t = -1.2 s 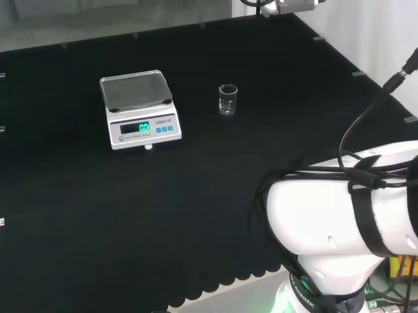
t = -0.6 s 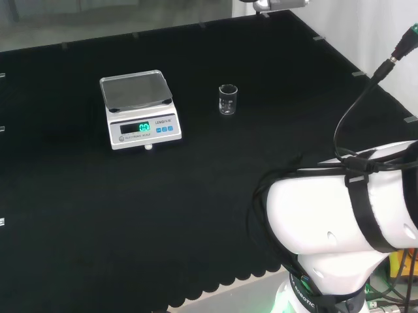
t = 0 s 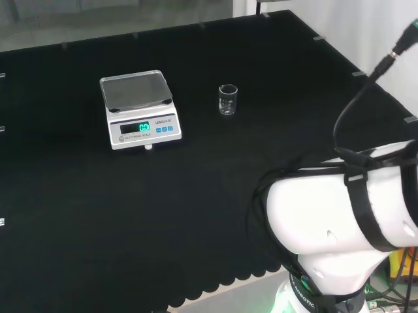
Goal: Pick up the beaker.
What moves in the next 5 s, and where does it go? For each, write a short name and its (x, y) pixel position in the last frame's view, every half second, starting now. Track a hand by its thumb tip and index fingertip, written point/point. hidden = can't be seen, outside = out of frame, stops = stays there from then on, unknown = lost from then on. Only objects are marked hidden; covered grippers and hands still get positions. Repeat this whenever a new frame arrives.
small clear glass beaker: (228, 100) (228, 100) (228, 100) (228, 100) (228, 100) (228, 100) (228, 100) (228, 100) (228, 100) (228, 97) (227, 91)
five-fingered robot hand: outside outside outside (198, 27)/(240, 37) (203, 50)/(240, 57) (204, 67)/(237, 72) (204, 82)/(235, 84) (205, 95)/(235, 94) (212, 105)/(233, 98) (216, 102)/(233, 97) (214, 95)/(231, 90)

